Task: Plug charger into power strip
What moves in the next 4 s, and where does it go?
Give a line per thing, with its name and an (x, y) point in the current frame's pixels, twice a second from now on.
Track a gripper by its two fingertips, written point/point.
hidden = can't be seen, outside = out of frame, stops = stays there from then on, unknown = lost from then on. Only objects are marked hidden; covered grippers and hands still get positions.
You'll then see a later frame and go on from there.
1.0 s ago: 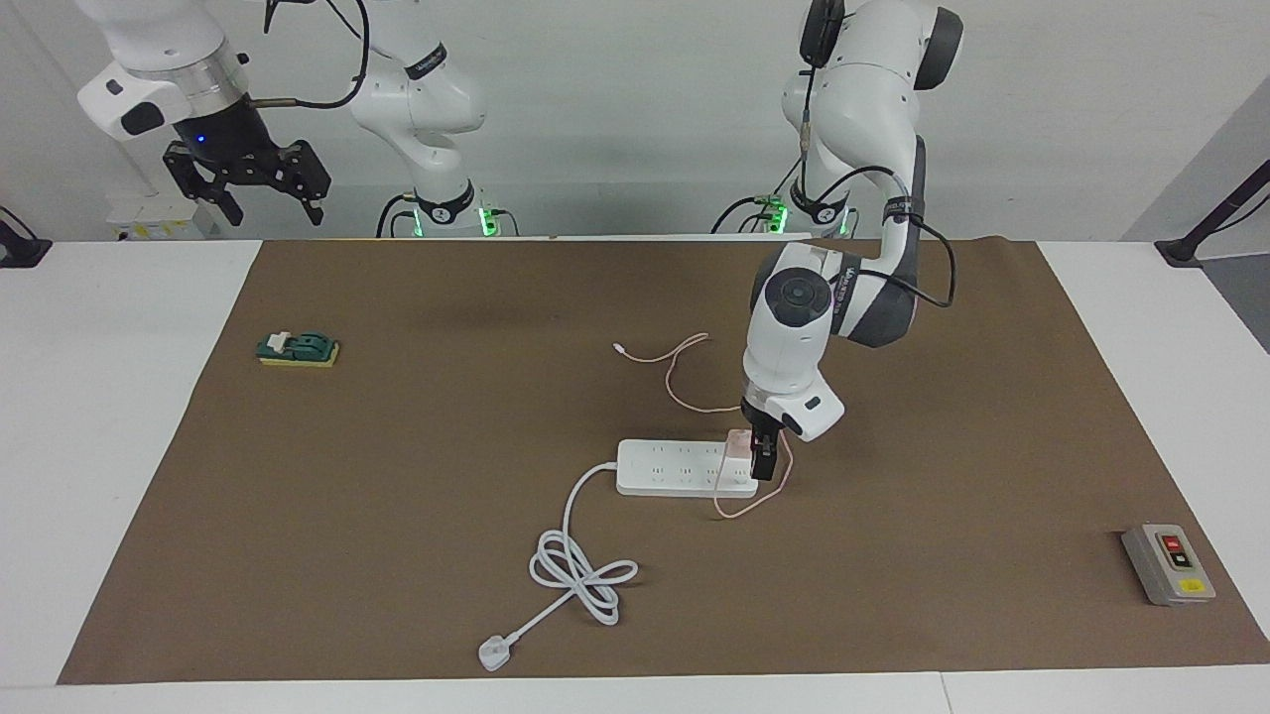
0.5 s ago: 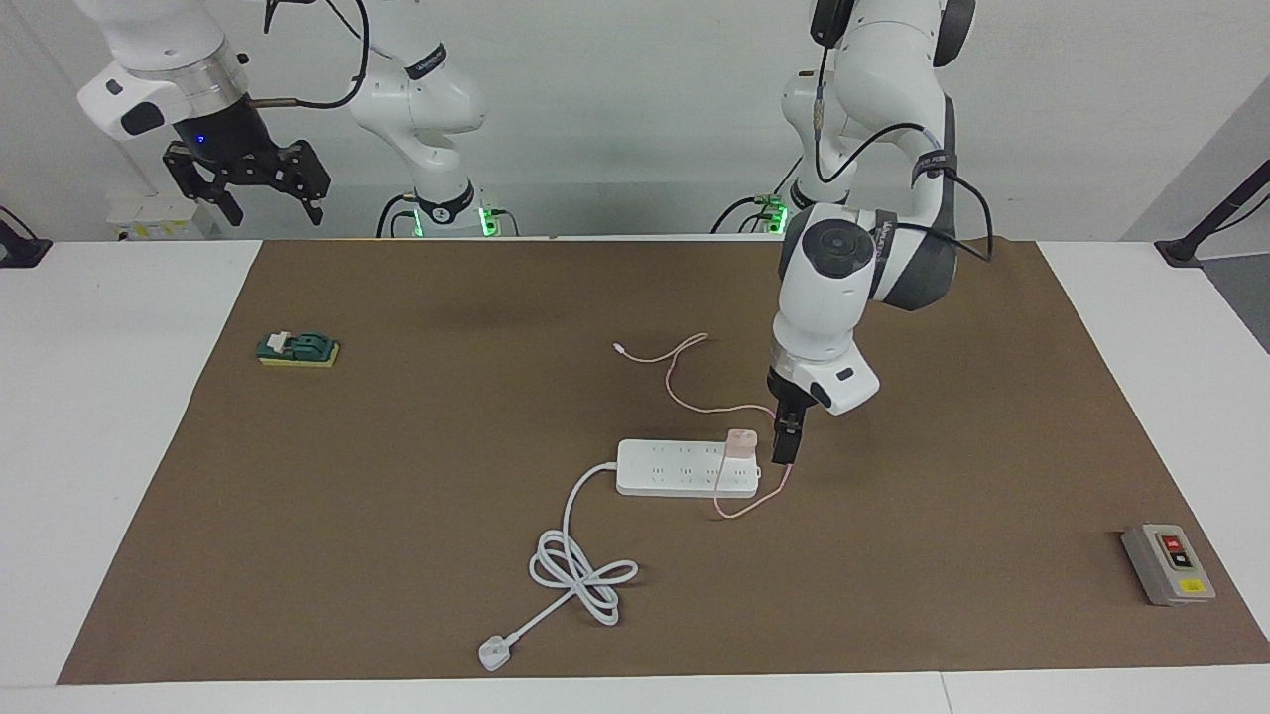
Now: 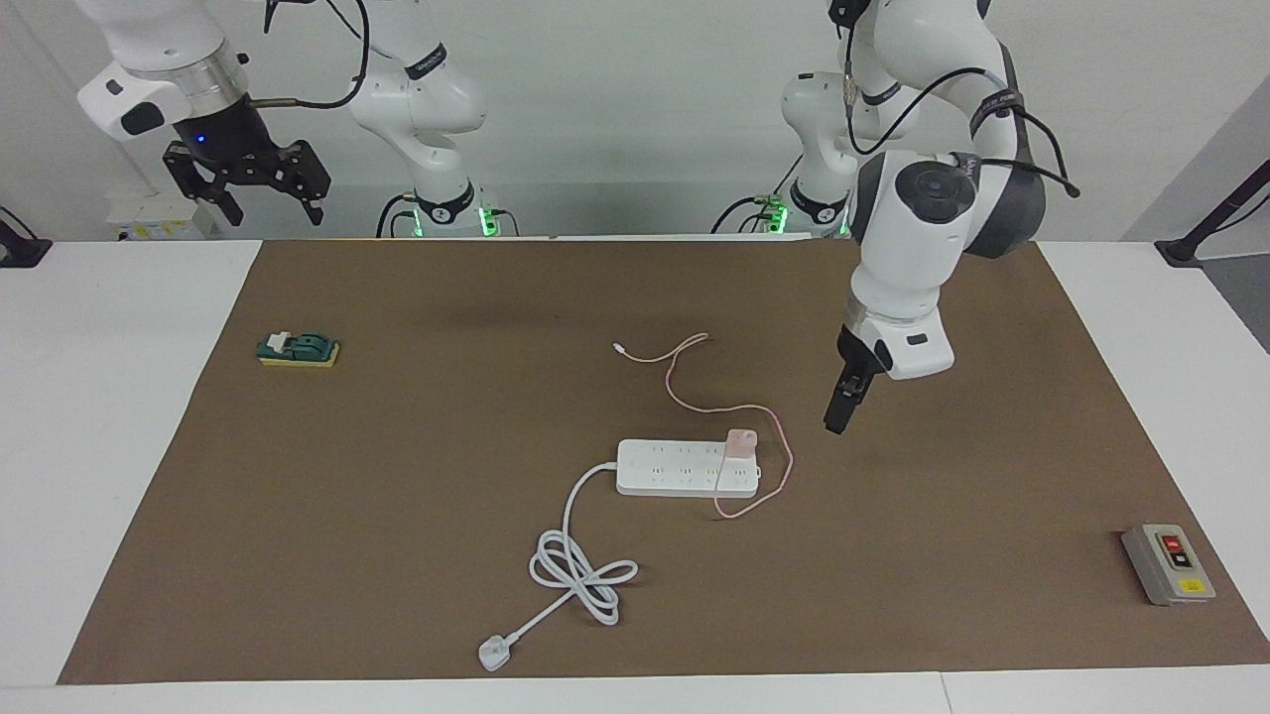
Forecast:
robot's left gripper: (857, 417)/(883, 374) (919, 365)/(966, 336) (977, 290)/(1034, 270) (979, 268)/(1038, 250) (987, 265)/(1050, 253) (977, 261)/(1039, 253) (967, 269)/(1030, 263) (960, 268)/(1023, 263) (958, 266)/(1022, 263)

